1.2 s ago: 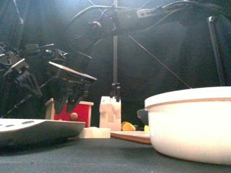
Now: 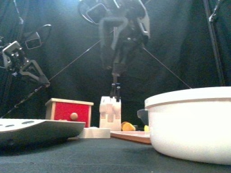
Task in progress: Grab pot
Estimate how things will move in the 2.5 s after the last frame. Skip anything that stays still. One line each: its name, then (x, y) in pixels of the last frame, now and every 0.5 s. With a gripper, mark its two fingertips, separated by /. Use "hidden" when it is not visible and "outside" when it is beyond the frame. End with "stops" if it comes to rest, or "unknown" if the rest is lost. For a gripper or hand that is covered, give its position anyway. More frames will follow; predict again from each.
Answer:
white pot with gray handles: (193, 125) (193, 125) (196, 119) (197, 121) (196, 125) (195, 125)
left gripper: (49, 84)/(47, 86) (49, 77)/(47, 79) (49, 68)/(47, 70) (50, 64)/(48, 66) stops
right gripper: (107, 69)/(117, 75) (165, 90)/(171, 92) (189, 102)/(193, 102) (183, 101)/(186, 101) (181, 105)/(184, 105) (187, 116)/(190, 116)

